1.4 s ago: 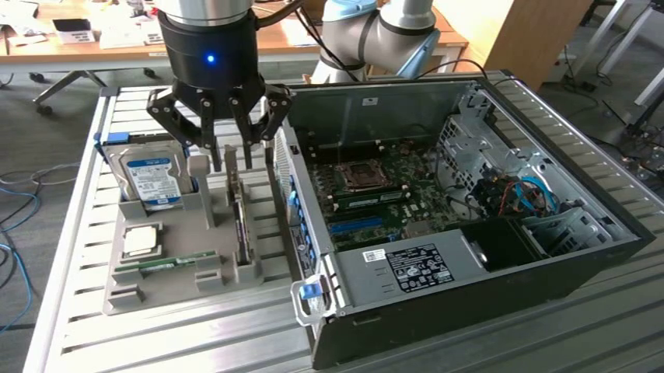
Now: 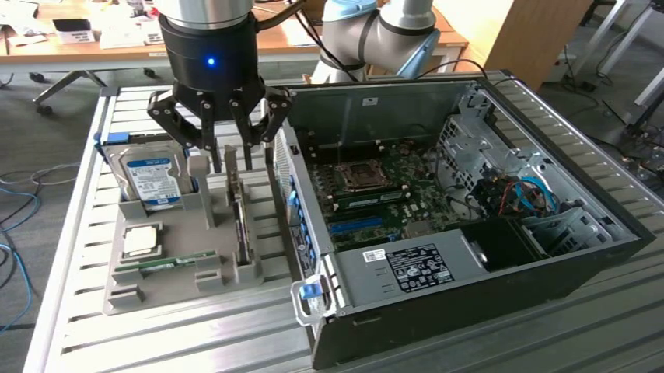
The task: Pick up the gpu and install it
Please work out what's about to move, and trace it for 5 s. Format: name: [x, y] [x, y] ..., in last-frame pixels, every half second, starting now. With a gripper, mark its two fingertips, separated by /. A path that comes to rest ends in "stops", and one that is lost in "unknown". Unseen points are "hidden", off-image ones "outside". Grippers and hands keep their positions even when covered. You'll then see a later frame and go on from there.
gripper: [248, 167]/[220, 169] [248, 168]/[220, 170] [248, 169]/[220, 171] [248, 169]/[220, 172] [248, 171]/[221, 174] [248, 172]/[221, 175] [249, 174]/[221, 177] [249, 178]/[222, 180] stops

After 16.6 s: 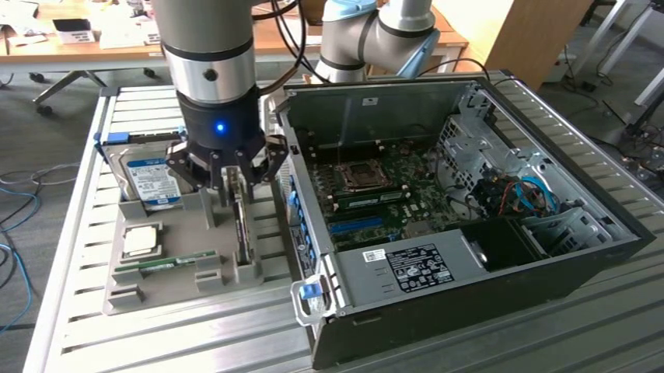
gripper: [250, 201]/[226, 203] [250, 204]/[226, 206] [250, 208]/[226, 210] [250, 210]/[227, 212] [250, 210]/[227, 212] [251, 211]/[227, 214] [251, 211]/[227, 214] [251, 213]/[227, 215] [251, 215]/[228, 218] stops

